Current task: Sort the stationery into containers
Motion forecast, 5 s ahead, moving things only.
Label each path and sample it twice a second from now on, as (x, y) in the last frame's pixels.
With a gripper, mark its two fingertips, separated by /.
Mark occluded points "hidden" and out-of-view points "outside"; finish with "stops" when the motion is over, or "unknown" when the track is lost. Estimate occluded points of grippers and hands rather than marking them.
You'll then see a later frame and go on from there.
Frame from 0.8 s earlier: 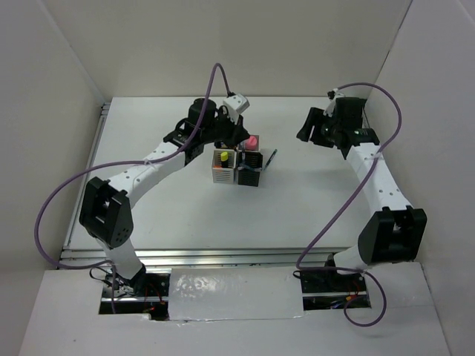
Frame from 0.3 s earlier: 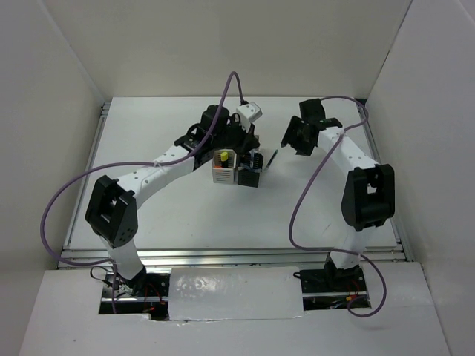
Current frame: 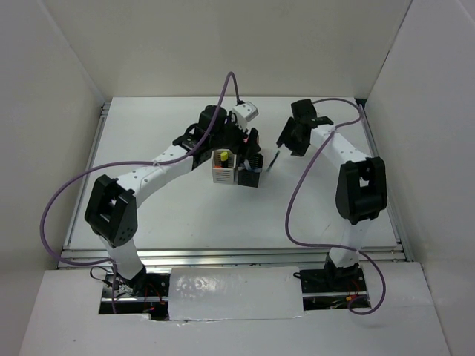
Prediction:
teal pen with clear cap: (272, 161) (272, 162) (272, 162) (273, 162) (282, 165) (288, 168) (281, 182) (274, 190) (271, 193) (270, 195) (266, 194)
robot's left gripper: (248, 137)/(260, 148) (235, 106)/(251, 117) (219, 108)/(236, 118) (216, 118)/(232, 127) (211, 121)/(227, 130) (242, 167)/(242, 191) (270, 192)/(260, 208) (280, 202)/(267, 213) (280, 207)/(272, 212) (275, 211)/(274, 212) (274, 217)/(273, 218)
robot's right gripper: (279, 147)/(291, 154) (271, 153)/(282, 158) (272, 158)/(279, 161) (278, 160)/(281, 161) (282, 166)/(282, 166) (292, 154)/(292, 154) (280, 182)/(280, 182) (274, 185)/(274, 185) (271, 188)/(271, 188) (265, 186)/(273, 189) (293, 163)/(307, 173)

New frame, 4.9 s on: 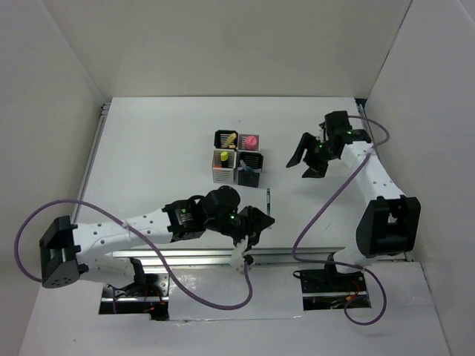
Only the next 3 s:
teal pen with clear cap: (269, 204) (245, 130) (248, 142) (250, 147) (249, 150) (244, 156) (242, 157)
robot's left gripper: (273, 222)/(272, 223) (250, 117)/(251, 119) (250, 128)/(251, 130) (254, 133)/(255, 134) (253, 136)/(255, 138) (252, 136)/(257, 142) (209, 73)/(229, 84)
robot's right gripper: (287, 166)/(302, 176) (299, 160)/(310, 169) (301, 158)/(312, 167) (301, 157)/(313, 165) (301, 152)/(317, 164) (302, 150)/(320, 162) (310, 143)/(332, 148)

